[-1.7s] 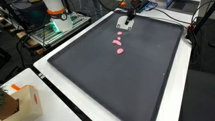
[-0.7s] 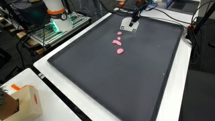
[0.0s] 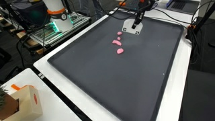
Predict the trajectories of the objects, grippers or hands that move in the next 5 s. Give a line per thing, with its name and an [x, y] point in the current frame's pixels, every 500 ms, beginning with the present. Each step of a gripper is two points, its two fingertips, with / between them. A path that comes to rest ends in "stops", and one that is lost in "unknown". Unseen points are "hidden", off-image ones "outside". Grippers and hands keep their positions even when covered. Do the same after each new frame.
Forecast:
white dough scraper: [132, 27] [133, 31] [128, 37] [124, 43] [118, 47] [115, 48] [116, 48] [117, 47] [119, 44] [120, 34] [122, 24]
gripper: [133, 29]/[133, 28] [133, 33]/[133, 32] [130, 39]/[130, 38] [124, 45]/[124, 44] [118, 48]/[119, 48] [116, 50]/[116, 49] [116, 50]/[116, 50] [118, 50]/[118, 49] [119, 47]/[119, 46] [120, 39]/[120, 39] [123, 26]/[123, 26]

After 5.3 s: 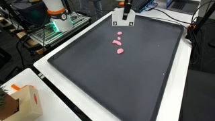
white dough scraper: [123, 18] [123, 16] [125, 20] [124, 30] [122, 39] [119, 43] [118, 46] [118, 46] [122, 46] [125, 46] [127, 46]
pink dough lump: [120, 51] [120, 51] [120, 51] [120, 51] [120, 51] [120, 51] [120, 51] [120, 51] [122, 51] [124, 51] [125, 51]
gripper: [124, 20]/[124, 20] [124, 18]/[124, 18] [125, 21]/[125, 21] [126, 32]/[126, 32] [122, 41]/[122, 40] [120, 45]/[120, 45] [118, 47]/[118, 47] [119, 47]/[119, 47] [122, 47]/[122, 47] [127, 47]/[127, 47] [129, 47]/[129, 47]

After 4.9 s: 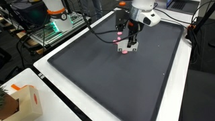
white dough scraper: [128, 46] [126, 47] [123, 47] [117, 47] [113, 47] [115, 47] [125, 45] [133, 39] [137, 30] [134, 23] [130, 23]
pink dough lump: [125, 51] [124, 52] [123, 52] [120, 52] [117, 53] [118, 52] [121, 51] [125, 49] stops
gripper: [128, 47]/[128, 47] [129, 48]/[128, 48] [123, 49]/[123, 49] [117, 50]/[117, 49] [112, 49]/[113, 48] [116, 49]/[116, 49] [126, 46]/[126, 46] [135, 40]/[134, 39] [140, 30]/[139, 30] [136, 24]/[135, 24] [130, 23]/[129, 23]

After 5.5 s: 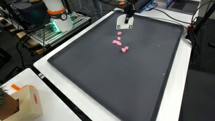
white dough scraper: [125, 22] [123, 24] [123, 25] [125, 25] [129, 25] [131, 26] [129, 31] [127, 36] [125, 40] [123, 43] [122, 41]
gripper: [126, 23]/[126, 23] [124, 25]/[124, 25] [124, 26]/[123, 26] [125, 26]/[125, 26] [130, 26]/[129, 26] [133, 27]/[133, 26] [132, 32]/[132, 31] [129, 37]/[129, 36] [125, 42]/[125, 42] [123, 45]/[123, 44] [122, 45]/[123, 44]

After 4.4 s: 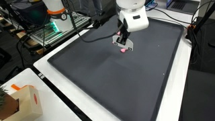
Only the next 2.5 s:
white dough scraper: [123, 43] [122, 42] [121, 40] [120, 38] [122, 34] [122, 26]
gripper: [123, 45]/[123, 44] [122, 45]/[123, 45] [121, 42]/[122, 42] [120, 40]/[120, 39] [122, 36]/[122, 35] [123, 28]/[123, 28]

